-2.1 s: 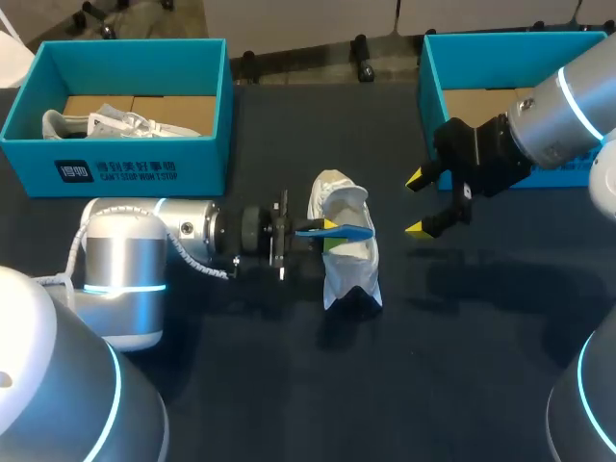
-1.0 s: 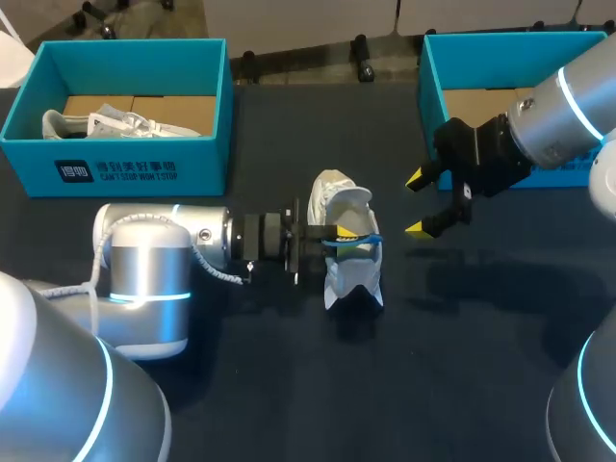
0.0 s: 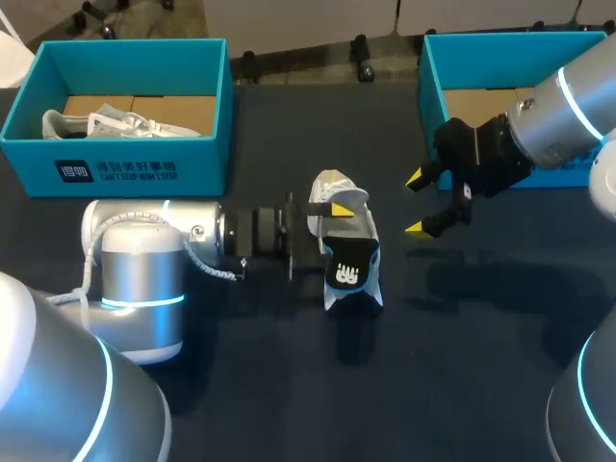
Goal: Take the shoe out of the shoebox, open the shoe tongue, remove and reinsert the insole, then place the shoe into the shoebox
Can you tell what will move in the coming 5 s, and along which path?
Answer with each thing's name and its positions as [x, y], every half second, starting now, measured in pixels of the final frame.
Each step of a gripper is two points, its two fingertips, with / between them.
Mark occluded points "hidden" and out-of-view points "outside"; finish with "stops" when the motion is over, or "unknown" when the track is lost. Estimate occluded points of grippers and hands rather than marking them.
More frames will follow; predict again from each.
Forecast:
black and blue insole: [351, 260] [350, 253] [349, 250] [348, 248] [349, 246] [349, 247] [347, 244] [346, 240] [346, 238] stops
robot's left gripper: [353, 219]/[353, 252] [345, 225]/[345, 248] [342, 243]/[342, 247] [340, 242]/[340, 245] [347, 241]/[347, 244] [346, 232]/[345, 255] [343, 248]/[342, 252] [341, 247]/[341, 249] [346, 237]/[344, 257] [346, 250]/[345, 252] [349, 245]/[349, 249]

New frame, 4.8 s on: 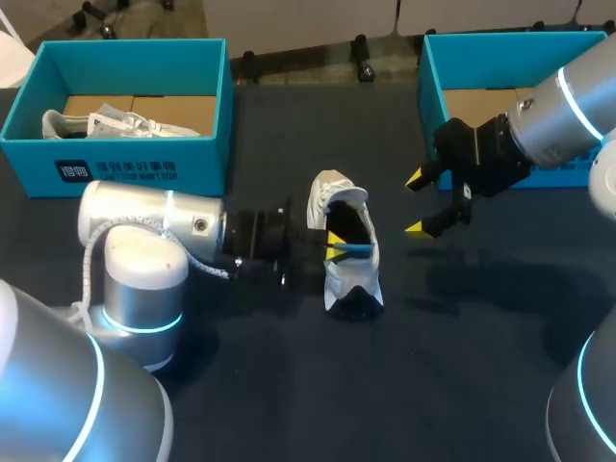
robot's left gripper: [346, 247]/[346, 250] [351, 235]/[349, 254] [350, 250]/[350, 252] [350, 241]/[350, 247] [355, 237]/[354, 251] [350, 240]/[350, 243] [354, 229]/[351, 250] [349, 247]/[348, 249] [353, 233]/[351, 248] [349, 247]/[349, 249] [350, 234]/[347, 252]

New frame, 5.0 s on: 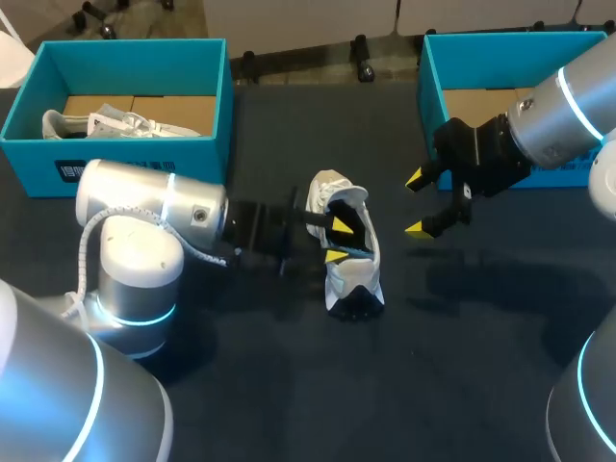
robot's left gripper: [350, 234]/[347, 252] [342, 219]/[333, 252] [324, 236]/[324, 237] [303, 237]/[303, 238] [301, 232]/[300, 233] [302, 231]/[301, 232] [302, 231]/[301, 232] [302, 231]/[301, 232] [300, 233]/[299, 233] [307, 219]/[306, 219] [337, 224]/[336, 224]
robot's right gripper: [411, 233]/[411, 191] [411, 233]/[411, 191] [411, 233]/[411, 191] [411, 233]/[411, 191] [410, 232]/[411, 191] [443, 205]/[446, 165] [495, 179]/[493, 136] [528, 152]/[524, 110] stops

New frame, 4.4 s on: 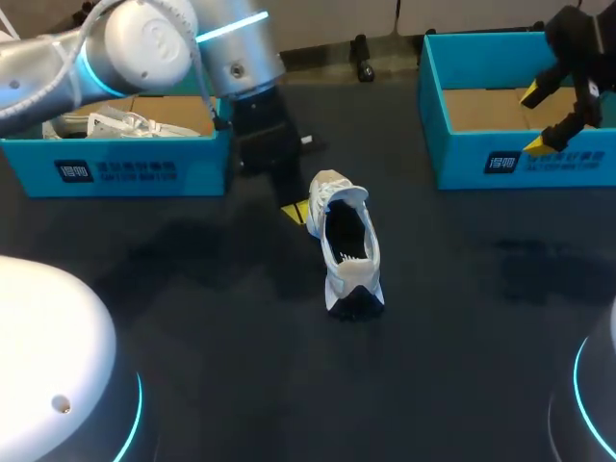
robot's left gripper: [302, 221]/[301, 222] [332, 221]/[331, 221] [344, 234]/[343, 234] [348, 250]/[347, 250] [351, 267]/[351, 267] [354, 272]/[353, 271] [357, 274]/[356, 273] [357, 277]/[356, 277] [350, 257]/[349, 256] [345, 239]/[344, 239] [338, 234]/[335, 234]

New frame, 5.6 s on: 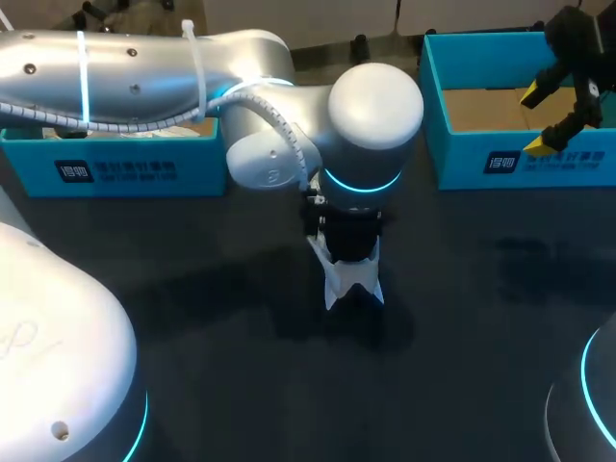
robot's left gripper: [362, 234]/[317, 235] [363, 224]/[314, 227] [366, 211]/[316, 215] [357, 197]/[322, 201] [355, 207]/[334, 210] [356, 220]/[337, 223] [353, 220]/[336, 223] [353, 215]/[333, 222] [347, 199]/[309, 218] [346, 197]/[307, 225] [330, 211]/[312, 253]

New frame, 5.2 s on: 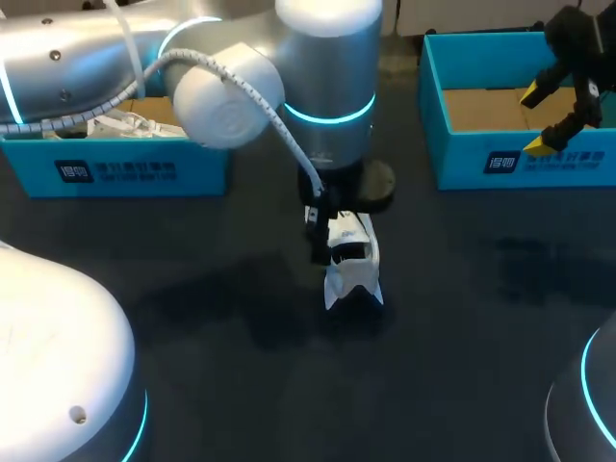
white sneaker: [345, 244] [345, 244] [345, 244] [345, 244] [345, 244] [330, 232] [331, 221] [325, 190] [316, 169] [308, 151] [306, 147]
black and blue insole: [346, 244] [346, 244] [346, 244] [346, 244] [346, 244] [331, 236] [332, 225] [326, 195] [317, 174] [309, 156] [307, 152]
robot's left gripper: [330, 220]/[323, 264] [336, 240]/[354, 283] [347, 256]/[360, 300] [347, 264]/[353, 307] [350, 273]/[354, 304] [354, 293]/[355, 299] [351, 282]/[351, 287] [341, 250]/[341, 255] [324, 224]/[323, 229] [319, 210]/[318, 215] [319, 210]/[319, 215]

